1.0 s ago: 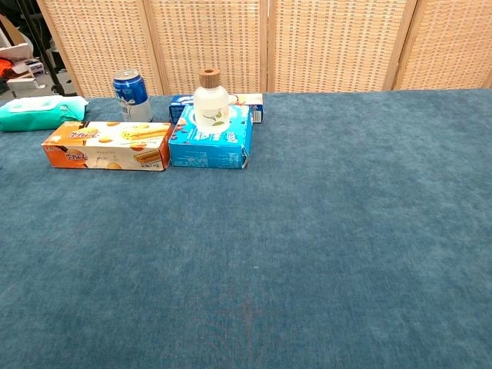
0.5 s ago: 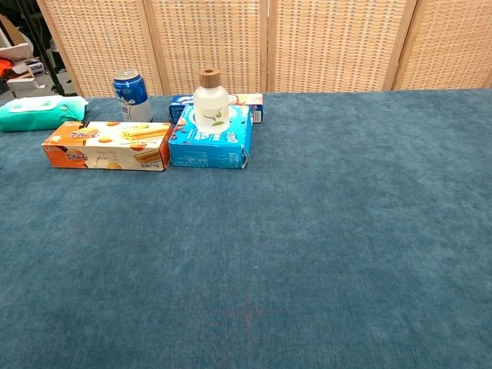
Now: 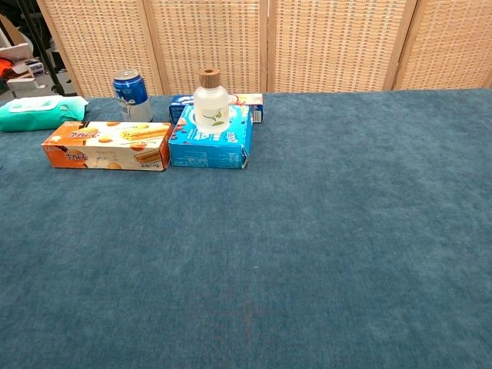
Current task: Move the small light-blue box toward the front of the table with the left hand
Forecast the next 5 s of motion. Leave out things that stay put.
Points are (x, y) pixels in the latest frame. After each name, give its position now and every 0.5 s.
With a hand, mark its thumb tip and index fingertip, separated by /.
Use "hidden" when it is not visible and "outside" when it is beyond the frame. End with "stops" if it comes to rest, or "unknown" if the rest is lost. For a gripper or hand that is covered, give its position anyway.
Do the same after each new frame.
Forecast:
small light-blue box: hidden hidden hidden hidden (13, 160) (38, 197) (47, 221) (47, 224) (45, 225) (31, 237) (20, 246)
left hand: outside outside outside outside outside (36, 224)/(61, 175) (22, 229)/(61, 148) (21, 234)/(65, 146) (23, 236)/(61, 174) (9, 249)/(47, 200) (0, 252)/(52, 186)

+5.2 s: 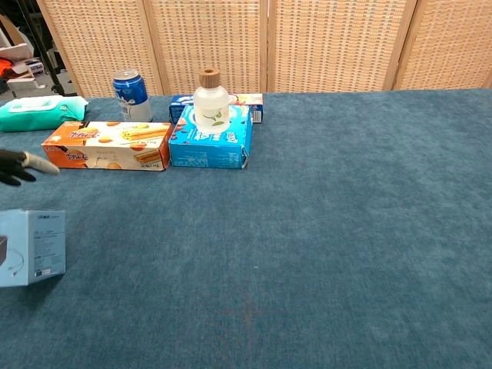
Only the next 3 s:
small light-blue box: (18, 246) (44, 226) (43, 224) (32, 217) (10, 229) (5, 250) (12, 239)
left hand: (0, 248)/(59, 171) (0, 236)/(45, 155) (6, 241)/(50, 178) (9, 231)/(40, 181) (0, 241)/(21, 192) (0, 261)/(26, 204) (0, 250)/(45, 172)

